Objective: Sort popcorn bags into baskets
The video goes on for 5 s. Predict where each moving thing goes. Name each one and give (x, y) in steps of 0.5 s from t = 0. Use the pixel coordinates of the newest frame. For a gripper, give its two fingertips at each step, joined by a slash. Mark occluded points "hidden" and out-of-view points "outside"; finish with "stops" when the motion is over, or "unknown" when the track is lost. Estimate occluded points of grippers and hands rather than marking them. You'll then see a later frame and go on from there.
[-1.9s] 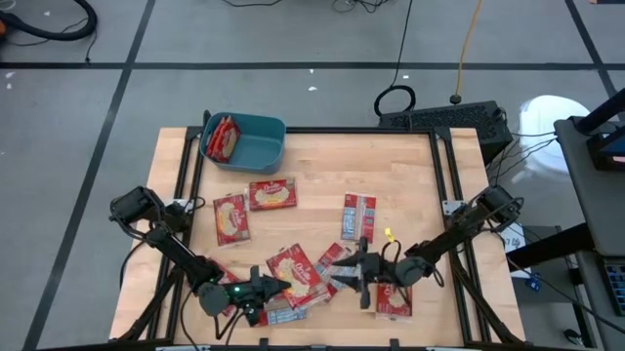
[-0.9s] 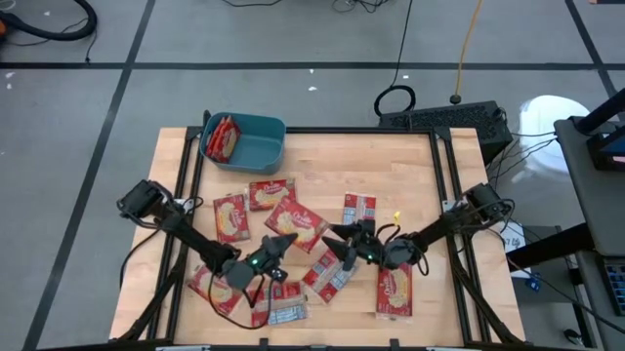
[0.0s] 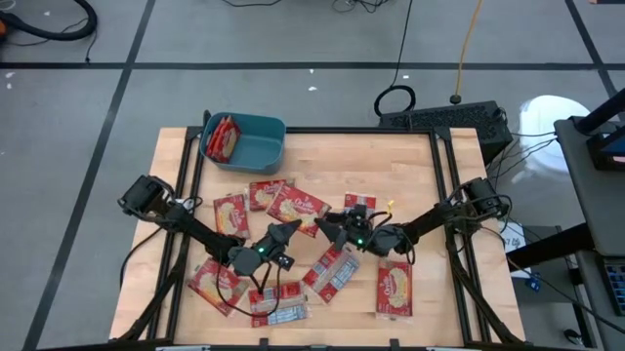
red popcorn bag: (298, 210) (299, 201) (300, 199) (305, 185) (304, 167) (306, 187) (309, 204) (310, 212) (311, 218) stops
robot's left gripper: (302, 220)/(302, 221) (301, 211)/(301, 211) (301, 208)/(301, 208) (306, 194)/(306, 195) (306, 191)/(307, 195) (298, 185)/(306, 195) (289, 183)/(291, 190) (292, 202)/(293, 218) (303, 205)/(305, 219) (308, 207)/(308, 217) (309, 210)/(309, 219)
robot's right gripper: (315, 218)/(318, 212) (315, 207)/(317, 205) (320, 209)/(323, 207) (309, 193)/(312, 191) (312, 170)/(312, 170) (310, 176)/(310, 175) (313, 207)/(313, 206) (313, 217)/(313, 216) stops

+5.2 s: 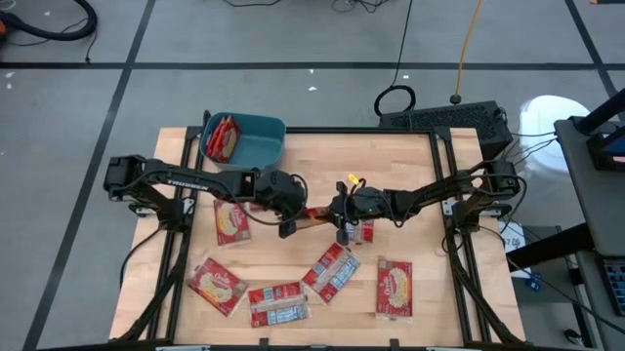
red popcorn bag: (311, 217) (309, 215) (293, 168) (261, 124) (237, 122) (234, 138) (232, 142) (232, 143) (232, 146) stops
robot's left gripper: (309, 211)/(309, 216) (306, 208)/(306, 211) (290, 160)/(291, 162) (251, 114)/(253, 115) (238, 120)/(240, 120) (239, 125)/(241, 126) (237, 129)/(239, 130) (236, 133)/(238, 134) (229, 133)/(235, 136) (234, 128)/(243, 132) (262, 141)/(265, 143)
robot's right gripper: (314, 216)/(314, 215) (316, 210)/(317, 203) (330, 186)/(335, 173) (341, 204)/(343, 190) stops

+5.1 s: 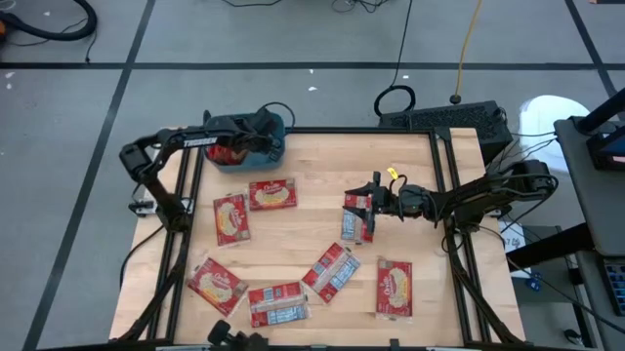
red popcorn bag: (234, 150) (234, 155) (234, 153) (234, 149) (234, 149) (234, 147) (235, 145) (240, 145) (246, 144) (253, 143) (258, 144)
robot's left gripper: (264, 143)/(266, 144) (260, 136)/(262, 136) (250, 134)/(251, 135) (242, 183)/(243, 185) (230, 186)/(231, 187) (221, 176)/(223, 178) (224, 182)/(226, 183) (214, 175)/(216, 176) (211, 162)/(213, 162) (223, 145)/(225, 146) (252, 147)/(254, 148)
robot's right gripper: (342, 206)/(344, 193) (342, 205)/(344, 192) (316, 179)/(320, 170) (284, 162)/(284, 160) (283, 163)/(283, 162) (284, 167)/(284, 165) (285, 169)/(285, 168) (284, 172)/(285, 171) (285, 174)/(286, 173) (288, 178)/(289, 176) (292, 182)/(292, 181)

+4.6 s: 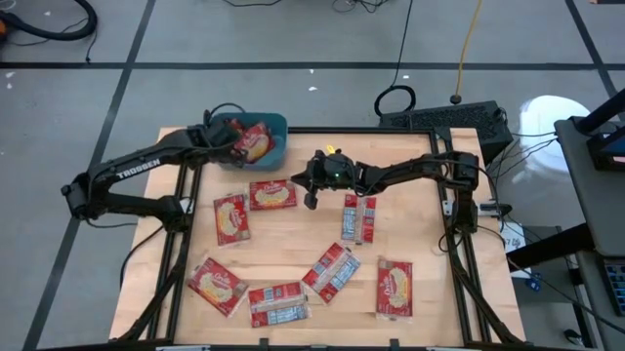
robot's left gripper: (225, 144)/(227, 145) (256, 147)/(258, 148) (273, 149)/(274, 150) (266, 142)/(267, 143) (256, 131)/(259, 133) (243, 134)/(253, 141) (246, 137)/(256, 145) (243, 134)/(253, 142) (251, 142)/(256, 147) (250, 139)/(250, 139) (246, 136)/(247, 138)

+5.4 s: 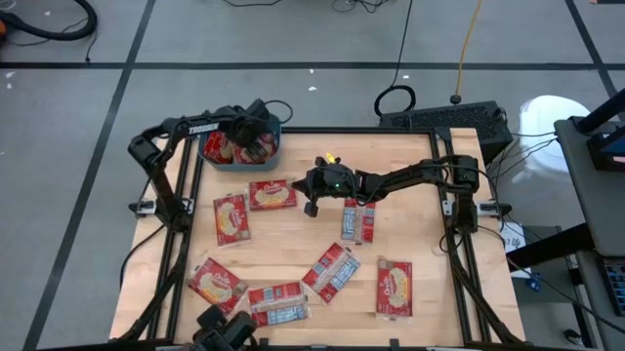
robot's left gripper: (244, 140)/(252, 149) (248, 140)/(256, 149) (253, 144)/(253, 144) (247, 127)/(247, 127) (240, 142)/(246, 147) (247, 137)/(253, 143) (249, 139)/(257, 147) (257, 139)/(266, 149) (235, 131)/(248, 138) (208, 133)/(225, 138) (214, 133)/(229, 138)
robot's right gripper: (291, 185)/(292, 184) (291, 185)/(292, 184) (292, 185)/(292, 184) (291, 184)/(292, 183) (290, 187)/(291, 186) (291, 188)/(292, 187) (293, 190)/(293, 189) (293, 197)/(294, 195) (297, 199)/(298, 198) stops

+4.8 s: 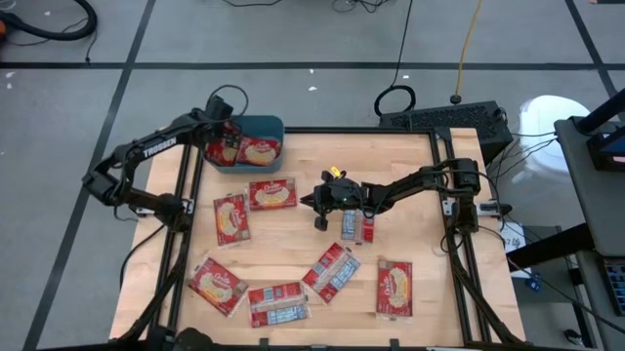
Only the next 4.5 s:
red popcorn bag: (223, 144) (226, 143) (228, 137) (246, 133) (252, 141) (256, 147) stops
robot's left gripper: (211, 130)/(229, 137) (220, 135)/(231, 139) (231, 131)/(233, 132) (250, 126)/(251, 128) (261, 144)/(261, 147) (267, 131)/(270, 144) (255, 123)/(263, 134) (270, 164)/(271, 167) (264, 207)/(265, 209) (263, 212)/(263, 215)

